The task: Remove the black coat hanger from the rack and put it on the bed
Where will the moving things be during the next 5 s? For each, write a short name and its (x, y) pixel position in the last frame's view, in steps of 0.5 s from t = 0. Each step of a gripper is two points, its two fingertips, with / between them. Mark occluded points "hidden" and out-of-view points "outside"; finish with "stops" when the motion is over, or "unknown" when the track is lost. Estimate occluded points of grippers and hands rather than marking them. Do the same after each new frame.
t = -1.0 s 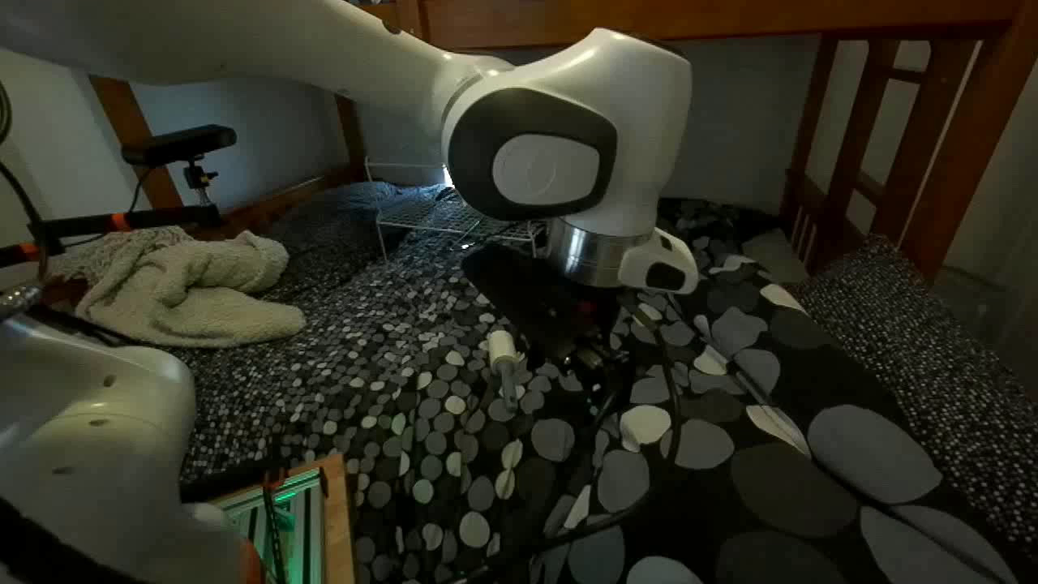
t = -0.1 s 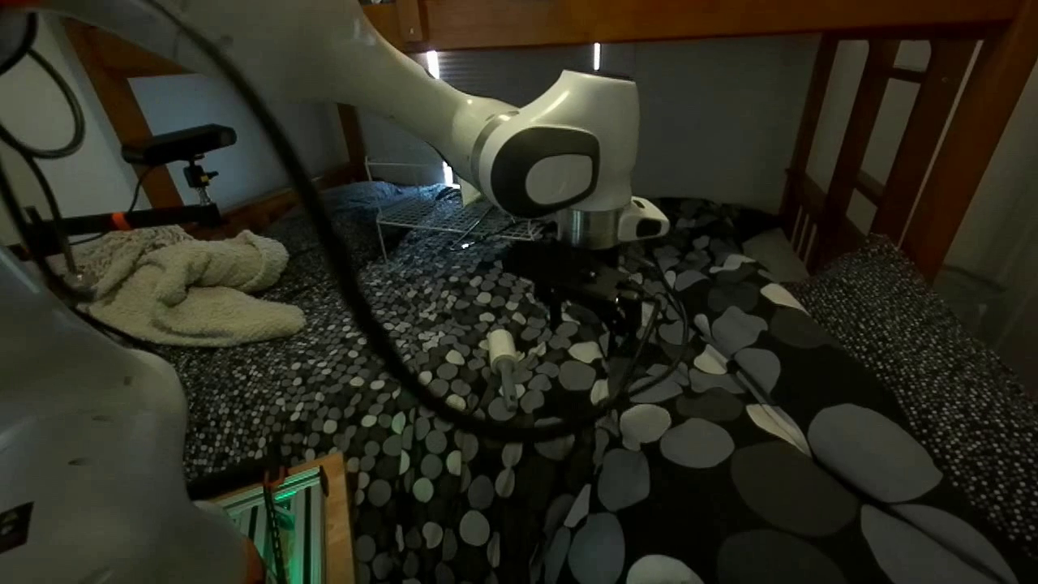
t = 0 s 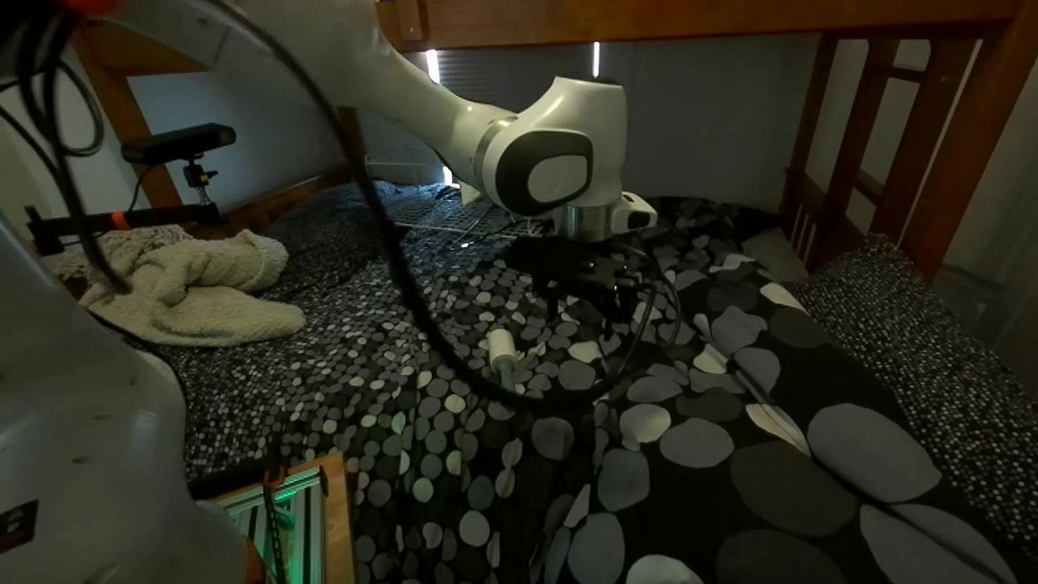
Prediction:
gripper: (608, 342)/(556, 325) (562, 285)/(519, 283) (565, 279)/(524, 275) (542, 241)/(508, 236) (525, 239)/(494, 233) (513, 242)/(487, 228) (495, 247)/(470, 230) (496, 258)/(473, 240) (488, 256)/(474, 245) (477, 245)/(473, 242) (464, 245)/(460, 243)

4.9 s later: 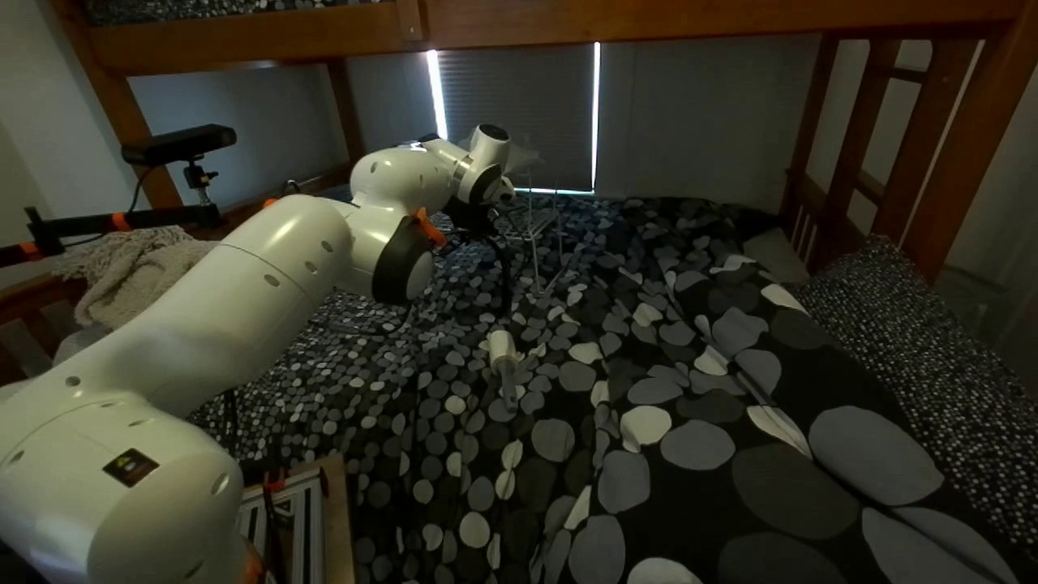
black coat hanger: hidden (459, 227) (449, 224) (439, 221) (429, 222) (418, 224) (408, 233) (421, 240) (465, 249) (543, 250) (590, 274)
gripper: (469, 245)/(465, 243) (448, 259)/(445, 258) (439, 237)/(436, 236) (432, 227)/(429, 226) (429, 229)/(427, 228) (391, 250)/(389, 249) (355, 257)/(354, 255) (363, 256)/(362, 254) (396, 276)/(396, 273) (481, 276)/(480, 273) (539, 273)/(537, 270)

